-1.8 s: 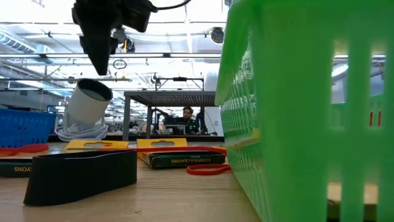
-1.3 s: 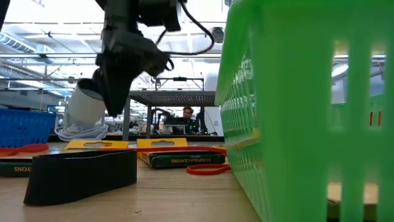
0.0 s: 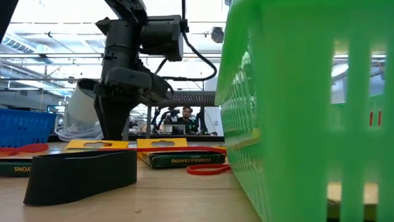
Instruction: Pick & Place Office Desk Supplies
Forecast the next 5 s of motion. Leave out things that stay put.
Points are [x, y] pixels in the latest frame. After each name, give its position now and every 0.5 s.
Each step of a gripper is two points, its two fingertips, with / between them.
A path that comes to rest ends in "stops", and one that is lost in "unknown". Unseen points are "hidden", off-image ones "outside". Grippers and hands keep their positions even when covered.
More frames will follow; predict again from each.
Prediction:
orange rubber band: [132, 147] [132, 147] [132, 147] [136, 124] [110, 76] [48, 67] [11, 99] [2, 109] [4, 108] hidden hidden
robot's left gripper: [109, 148]/[112, 148] [107, 153]/[111, 153] [108, 154]/[110, 154] [114, 139]/[114, 139] [112, 50]/[112, 49] [41, 60]/[41, 60] outside outside outside [16, 62]/[17, 51] outside
robot's right gripper: [239, 28]/[239, 32] [239, 29]/[239, 33] [239, 29]/[240, 33] [240, 33]/[240, 37] [240, 34]/[240, 38] [241, 37]/[241, 41] [241, 37]/[241, 41] [241, 37]/[241, 41] [241, 37]/[241, 41] [241, 37]/[241, 40] [239, 31]/[240, 35]

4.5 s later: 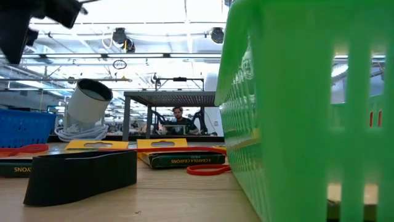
long red rubber band: [163, 150] [163, 150] [163, 150] [163, 150] [163, 150] [163, 150] [163, 150] [163, 150] [163, 150] [163, 143] [175, 106]
yellow and green crayon box: [177, 154] [177, 154] [177, 154] [177, 154] [177, 154] [177, 154] [177, 154] [177, 154] [177, 154] [176, 152] [167, 143]
robot's left gripper: [16, 62]/[17, 51] outside [127, 31]/[121, 13] [136, 76]/[132, 62] [130, 109]/[126, 102] [135, 121]/[131, 117] [135, 125]/[136, 122] [132, 146]/[132, 150] [129, 167]/[130, 178] [130, 169]/[130, 170] [152, 105]/[152, 105]
robot's right gripper: [241, 37]/[241, 40] [239, 31]/[240, 35] [239, 27]/[239, 34] [234, 17]/[234, 24] [233, 12]/[234, 19] [233, 12]/[234, 20] [234, 17]/[234, 24] stops

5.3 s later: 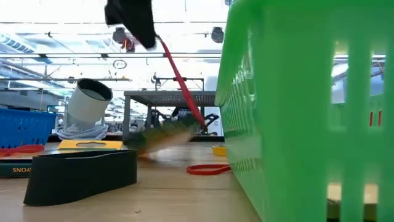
long red rubber band: [182, 83] [89, 47] [34, 61] [12, 94] [9, 104] [10, 102] [12, 106] [13, 108] stops
yellow and green crayon box: [161, 137] [158, 150] [157, 155] stops
robot's left gripper: [150, 45]/[150, 45] [68, 8]/[68, 8] outside outside outside outside outside outside [21, 79]/[26, 69] [81, 58]/[79, 34] [135, 76]/[135, 58]

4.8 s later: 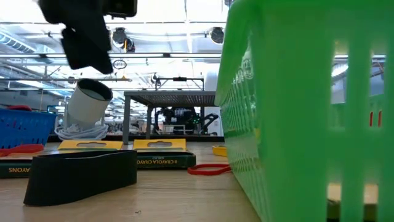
yellow and green crayon box: [57, 160] [57, 160] [52, 161] [46, 163] stops
red rubber band: [14, 150] [14, 150] [10, 151] [4, 152] stops
robot's left gripper: [117, 70]/[116, 49] [126, 114]/[126, 104] [103, 159]/[101, 155] [107, 154]/[106, 150] [104, 153]/[103, 146] [106, 152]/[105, 144] [111, 125]/[110, 112] [88, 128]/[83, 114] [77, 143]/[73, 131] [82, 150]/[78, 138] [79, 164]/[77, 156]

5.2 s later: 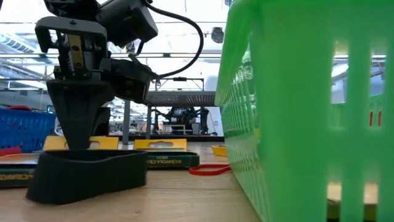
yellow and green crayon box: [50, 162] [91, 72] [123, 0] hidden hidden hidden [326, 126] [323, 184] stops
wide black rubber band: [87, 176] [103, 179] [115, 181] stops
red rubber band: [2, 152] [5, 160] [7, 166] stops
robot's left gripper: [80, 160]/[80, 159] [74, 74]/[74, 74] outside [190, 10]/[190, 10] [268, 4]/[268, 4] [279, 53]/[279, 53] [276, 84]/[278, 74] [288, 54]/[292, 17] [241, 28]/[242, 6] [194, 89]/[195, 73] [178, 129]/[178, 118]
robot's right gripper: [234, 18]/[234, 24] [234, 17]/[234, 24] [233, 10]/[234, 17] outside outside outside outside outside outside outside outside

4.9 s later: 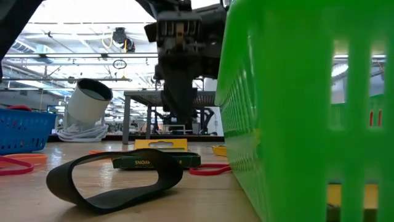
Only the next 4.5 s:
yellow and green crayon box: [158, 155] [158, 155] [157, 155] [156, 146] [186, 27] hidden hidden [292, 64] [309, 73] [323, 84]
robot's left gripper: [182, 122]/[183, 111] [165, 149]/[166, 141] [160, 154]/[160, 150] [161, 126]/[161, 126] outside outside [242, 13]/[242, 13] [256, 8]/[256, 8] [271, 3]/[271, 3] [290, 6]/outside

